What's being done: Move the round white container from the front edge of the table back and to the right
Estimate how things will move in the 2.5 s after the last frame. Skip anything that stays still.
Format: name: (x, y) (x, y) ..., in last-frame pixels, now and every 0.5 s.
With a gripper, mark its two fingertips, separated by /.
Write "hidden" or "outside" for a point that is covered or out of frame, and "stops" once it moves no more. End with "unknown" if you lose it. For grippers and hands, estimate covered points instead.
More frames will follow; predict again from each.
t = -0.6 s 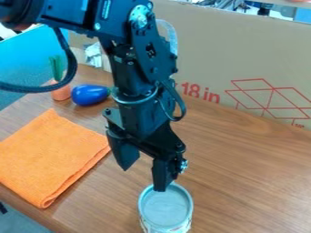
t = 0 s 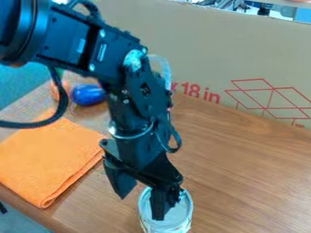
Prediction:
round white container: (166, 213) (166, 213) (166, 213) (180, 206) (205, 194) (209, 183)
black robot gripper: (122, 198)/(158, 219) (111, 215)/(149, 226) (101, 231)/(140, 231) (128, 222)/(169, 228) (171, 202)/(209, 220) (177, 195)/(215, 211)

